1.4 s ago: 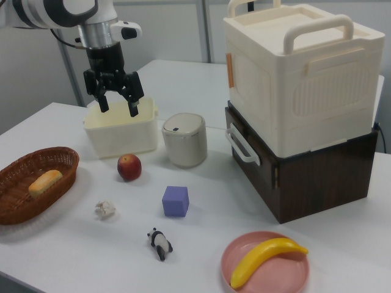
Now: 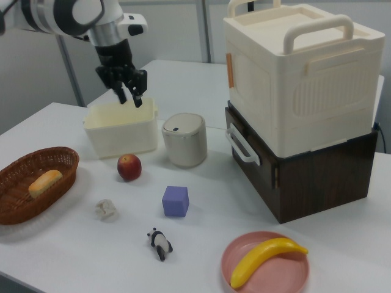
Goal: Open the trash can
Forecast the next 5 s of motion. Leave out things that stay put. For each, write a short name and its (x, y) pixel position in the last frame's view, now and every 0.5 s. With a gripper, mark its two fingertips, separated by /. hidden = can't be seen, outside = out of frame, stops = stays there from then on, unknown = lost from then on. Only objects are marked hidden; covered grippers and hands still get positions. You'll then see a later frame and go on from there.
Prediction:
gripper: (141, 106)/(126, 103) (157, 107)/(157, 107) (171, 106)/(170, 106) (174, 113)/(174, 113) (176, 118)/(176, 118) (177, 124)/(176, 124) (177, 126)/(177, 126) (178, 128)/(178, 128) (179, 129)/(179, 129) (181, 113)/(180, 113) (159, 107)/(147, 104)

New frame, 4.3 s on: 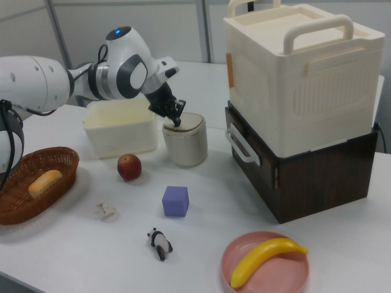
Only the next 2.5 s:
gripper: (180, 124)/(180, 124) (167, 101)/(161, 100) (144, 116)/(119, 111) (141, 116)/(115, 109) stops

